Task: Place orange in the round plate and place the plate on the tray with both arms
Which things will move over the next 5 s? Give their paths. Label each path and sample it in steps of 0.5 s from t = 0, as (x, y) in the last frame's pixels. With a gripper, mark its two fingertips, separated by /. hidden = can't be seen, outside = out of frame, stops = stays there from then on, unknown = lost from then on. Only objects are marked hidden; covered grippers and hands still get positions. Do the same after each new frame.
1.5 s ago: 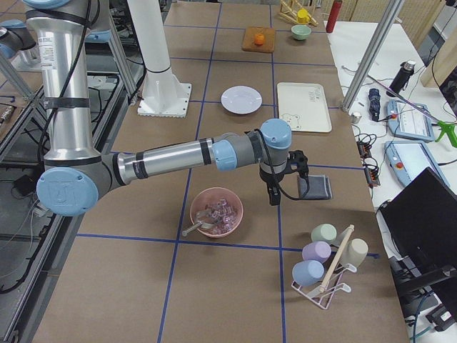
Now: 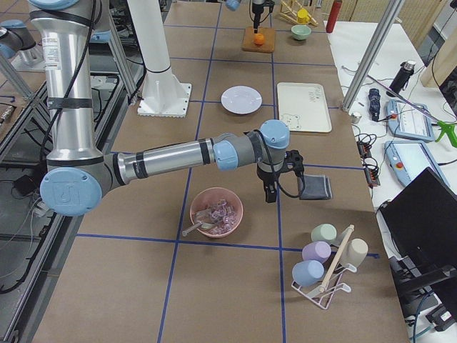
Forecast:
orange: (259, 39) (259, 39) (259, 39) (259, 39) (258, 43) (253, 62) (248, 81) (245, 90) (243, 95) (241, 101) (241, 101)
robot's left gripper: (257, 28)/(255, 35) (259, 32)/(257, 39) (260, 37)/(257, 44) (260, 39)/(258, 45) (263, 43)/(262, 47) (256, 64)/(257, 69) (247, 81)/(249, 88) (244, 94)/(245, 102) (240, 98)/(241, 105) (241, 98)/(242, 106) (245, 89)/(246, 98)

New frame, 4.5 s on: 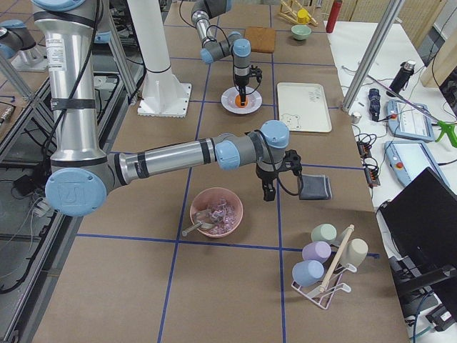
orange: (241, 101) (241, 101) (241, 101) (241, 101) (241, 101) (241, 101) (241, 101) (242, 100) (243, 97) (247, 93) (252, 89)
white round plate: (241, 100) (241, 100) (241, 100) (241, 100) (241, 100) (241, 100) (241, 100) (242, 100) (243, 97) (246, 93) (249, 88)
robot's left gripper: (241, 98)/(242, 106) (245, 89)/(246, 98) (252, 62)/(251, 70) (262, 39)/(261, 46) (267, 27)/(266, 34) stops
robot's right gripper: (261, 178)/(267, 198) (263, 173)/(268, 193) (262, 151)/(264, 170) (250, 117)/(247, 133) (243, 99)/(237, 115) (241, 100)/(236, 116) (241, 99)/(235, 114) (241, 99)/(236, 113) (241, 101)/(237, 109) (240, 100)/(240, 102) (244, 96)/(243, 98)

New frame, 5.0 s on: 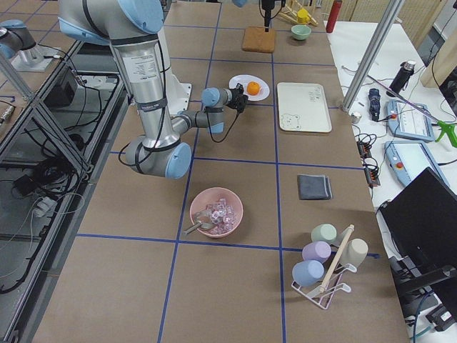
orange: (253, 89) (276, 94) (299, 100) (310, 100) (309, 102) (306, 104) stops
white round plate: (249, 88) (272, 94) (295, 100) (306, 101) (306, 102) (302, 103) stops
robot's left gripper: (268, 27)/(266, 34) (268, 26)/(266, 33) (269, 24)/(268, 31) (267, 21)/(266, 28) (267, 20)/(265, 27) (267, 20)/(266, 26) (268, 19)/(266, 26) (268, 19)/(266, 26) (268, 14)/(265, 21) (268, 6)/(264, 14) (265, 3)/(261, 10)
robot's right gripper: (245, 96)/(244, 98) (267, 99)/(266, 100) (290, 106)/(289, 107) (299, 102)/(297, 103) (298, 105)/(296, 106) (298, 99)/(290, 109) (280, 92)/(269, 105) (262, 107)/(253, 123) (261, 135)/(260, 154) (267, 164)/(272, 183) (258, 182)/(264, 202)

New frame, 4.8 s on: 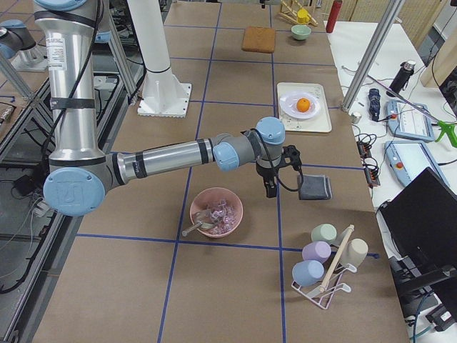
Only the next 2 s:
robot's right gripper: (263, 176)/(269, 196) (256, 184)/(262, 205) stops

